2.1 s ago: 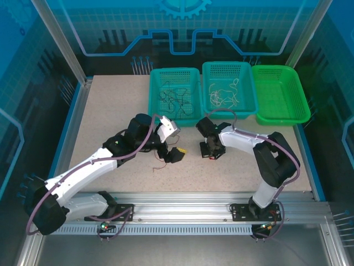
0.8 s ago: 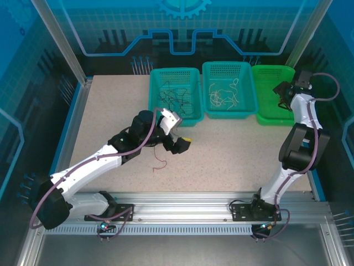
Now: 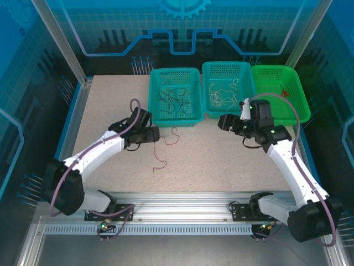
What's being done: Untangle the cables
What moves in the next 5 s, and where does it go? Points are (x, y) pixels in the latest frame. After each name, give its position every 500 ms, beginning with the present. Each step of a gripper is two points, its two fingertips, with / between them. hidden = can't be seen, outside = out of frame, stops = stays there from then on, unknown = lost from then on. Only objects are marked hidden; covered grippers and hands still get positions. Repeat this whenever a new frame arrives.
long red cable: (165, 149) (165, 149) (166, 147) (168, 140) (175, 133) (171, 127) (175, 130) (175, 122) hidden hidden hidden
robot's left gripper: (140, 136)/(155, 135) (151, 148)/(159, 147) (156, 150)/(156, 150) (162, 130)/(162, 130) (173, 123)/(173, 123) (178, 116)/(178, 116) (179, 115)/(179, 115) (176, 107)/(185, 116) (173, 106)/(185, 118) (168, 108)/(181, 118) (134, 122)/(152, 125)
robot's right gripper: (220, 121)/(233, 125) (215, 128)/(228, 131) (211, 128)/(224, 130) (204, 126)/(217, 123) (183, 129)/(195, 115) (167, 133)/(173, 118) (169, 135)/(173, 120) (171, 119)/(171, 119) (243, 78)/(243, 78) (275, 70)/(281, 75) (258, 86)/(275, 95)

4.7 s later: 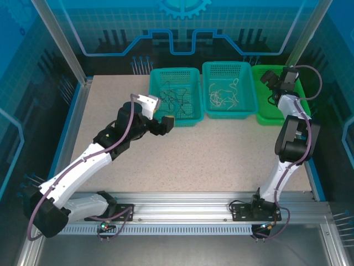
robot's left gripper: (156, 110)/(172, 118) (123, 129)/(141, 130) (132, 119)/(149, 120) (132, 118)/(149, 120) (135, 119)/(152, 122) (138, 116)/(155, 120) (145, 115)/(161, 120) (162, 110)/(176, 117) (171, 111)/(185, 118) (179, 109)/(193, 117) (179, 109)/(193, 117)
robot's right gripper: (267, 77)/(281, 88) (254, 98)/(272, 105) (265, 85)/(276, 100) (272, 104)/(290, 106) (268, 107)/(287, 101) (270, 108)/(290, 103) (261, 107)/(281, 108) (267, 98)/(278, 109) (264, 96)/(266, 102) (271, 96)/(276, 105) (261, 98)/(274, 112)

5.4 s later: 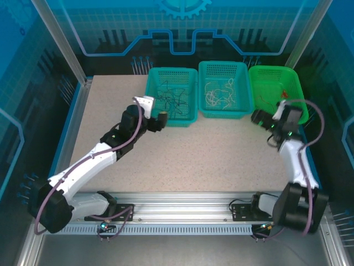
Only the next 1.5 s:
robot's left gripper: (146, 108)/(163, 113) (119, 121)/(138, 123) (123, 126)/(141, 128) (119, 127)/(137, 129)
robot's right gripper: (256, 114)/(273, 122) (232, 129)/(250, 129) (228, 126)/(246, 123) (227, 126)/(246, 123)

